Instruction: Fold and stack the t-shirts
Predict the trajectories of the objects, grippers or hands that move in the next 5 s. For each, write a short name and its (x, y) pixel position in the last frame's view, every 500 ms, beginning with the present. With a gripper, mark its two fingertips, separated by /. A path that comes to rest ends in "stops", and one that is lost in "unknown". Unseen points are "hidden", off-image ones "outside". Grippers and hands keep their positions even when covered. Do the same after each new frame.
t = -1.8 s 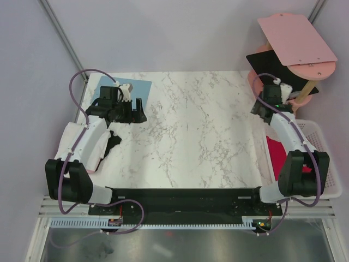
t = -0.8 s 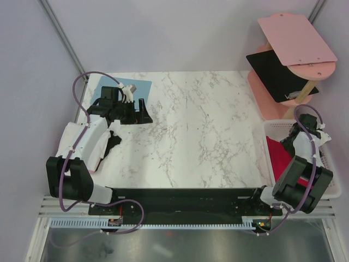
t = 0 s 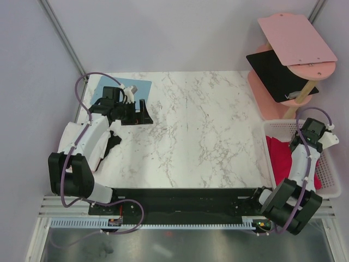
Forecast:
red t-shirt: (294, 164) (292, 119) (237, 103) (191, 130) (194, 125) (208, 124) (211, 126) (211, 126) (211, 125) (215, 100) (197, 99)
robot's left gripper: (138, 123)/(152, 122) (139, 124)/(153, 122) (138, 124)/(152, 123) (135, 124)/(150, 123) (130, 125)/(146, 124) (132, 127)/(147, 125) stops
robot's right gripper: (296, 152)/(296, 153) (303, 111)/(303, 112) (235, 84)/(236, 84) (176, 125)/(176, 125) (193, 110)/(193, 110) (219, 111)/(236, 113) (200, 129)/(214, 128) (203, 119)/(218, 119) (214, 119)/(214, 119) (233, 72)/(233, 72) (200, 58)/(200, 58)

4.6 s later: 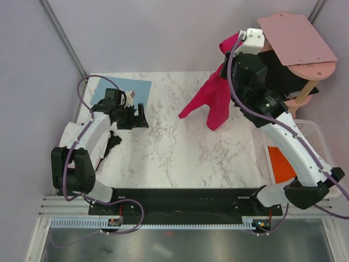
red t-shirt: (216, 90) (189, 103) (190, 125) (195, 133) (201, 135) (201, 135) (200, 135) (195, 132) (191, 132) (186, 133) (168, 124)
robot's left gripper: (132, 128)/(148, 126) (132, 128)/(147, 126) (131, 128)/(147, 127) (150, 131)/(165, 132) (164, 142)/(180, 144) (153, 143)/(170, 141) (167, 134)/(167, 134) (155, 118)/(155, 118) (147, 112)/(147, 112) (144, 112)/(144, 112) (109, 108)/(109, 108)
robot's right gripper: (227, 57)/(227, 57) (206, 52)/(206, 52) (201, 81)/(201, 81) (233, 110)/(239, 111) (229, 109)/(251, 111) (226, 113)/(246, 114) (219, 121)/(238, 120) (211, 130)/(228, 127) (200, 132)/(212, 131) (199, 142)/(199, 142) (226, 117)/(226, 117)

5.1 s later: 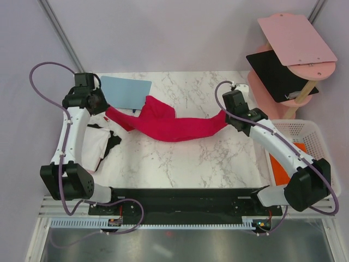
red t-shirt: (165, 122) (168, 130) (167, 132) (164, 135) stops
robot's left gripper: (106, 109)/(106, 109) (104, 110)/(104, 110) (103, 135)/(120, 128) (115, 122)/(132, 116) (133, 113)/(149, 110) (123, 122)/(137, 117) (129, 126)/(140, 122) (134, 122)/(134, 122) (128, 100)/(128, 100) stops
robot's right gripper: (232, 117)/(232, 117) (231, 130)/(248, 131) (212, 130)/(228, 130) (206, 128)/(222, 128) (200, 128)/(215, 127) (200, 128)/(214, 128) (200, 129)/(214, 129) (201, 131)/(215, 131) (192, 129)/(205, 128) (180, 136)/(191, 134) (186, 133)/(186, 133)

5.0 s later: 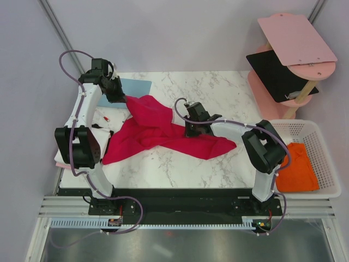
red t-shirt: (162, 133) (164, 129) (163, 130) (171, 122) (169, 122) (170, 137) (170, 151) (175, 148) (182, 138) (183, 139) (183, 146)
robot's left gripper: (127, 101)/(127, 101) (113, 96)/(113, 96) (107, 99)/(107, 99) (95, 82)/(95, 82) (73, 77)/(73, 77) (43, 90)/(43, 90) (100, 61)/(100, 61) (134, 85)/(134, 85) (137, 78)/(137, 78) (135, 91)/(135, 91) (135, 111)/(135, 111)
robot's right gripper: (186, 134)/(186, 134) (215, 102)/(215, 102) (226, 113)/(226, 113) (236, 86)/(236, 86) (275, 78)/(275, 78) (305, 95)/(305, 95) (241, 93)/(241, 93) (239, 99)/(239, 99) (239, 86)/(239, 86) (241, 99)/(241, 99) (244, 114)/(244, 114)

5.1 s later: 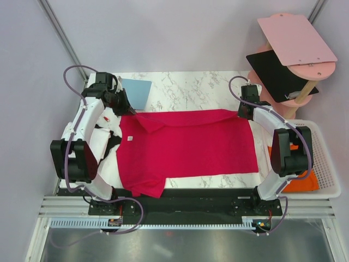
red t-shirt: (183, 147) (183, 148) (183, 148) (183, 148) (183, 148) (182, 145) (179, 139) (178, 136) stops
robot's left gripper: (135, 113)/(135, 113) (132, 128)/(133, 128) (123, 125)/(138, 119) (137, 122)/(137, 122) (138, 124)/(138, 124) (143, 126)/(143, 126) (141, 115)/(141, 115) (141, 112)/(141, 112) (136, 114)/(152, 113) (141, 158)/(157, 159) (146, 170)/(162, 173)
robot's right gripper: (244, 115)/(244, 115) (245, 120)/(245, 120) (239, 111)/(256, 115) (239, 120)/(239, 120) (240, 119)/(240, 119) (239, 115)/(239, 115) (237, 110)/(237, 110) (234, 106)/(235, 106) (234, 105)/(248, 110) (237, 134)/(250, 139) (237, 150)/(250, 154)

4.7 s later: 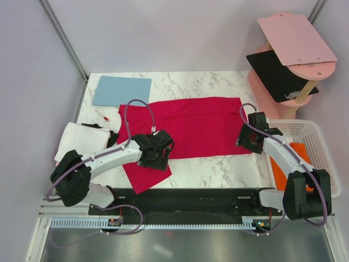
red t-shirt: (178, 136) (178, 136) (178, 136) (178, 136) (178, 135) (178, 133) (179, 128) (180, 123) (181, 120) (182, 118) (183, 117)
robot's left gripper: (146, 166)/(162, 169) (145, 170)/(161, 173) (144, 175)/(159, 178) (147, 183)/(158, 187) (151, 185)/(151, 185) (148, 175)/(148, 175) (144, 150)/(144, 150) (140, 130)/(140, 130) (143, 117)/(143, 117) (142, 108)/(142, 108) (145, 101)/(145, 101)
robot's right gripper: (238, 146)/(250, 150) (237, 150)/(248, 154) (240, 148)/(240, 148) (240, 147)/(240, 147) (239, 147)/(239, 147) (240, 145)/(240, 145) (239, 133)/(239, 133) (237, 126)/(237, 126) (237, 118)/(237, 118) (236, 111)/(236, 112) (228, 103)/(243, 110)

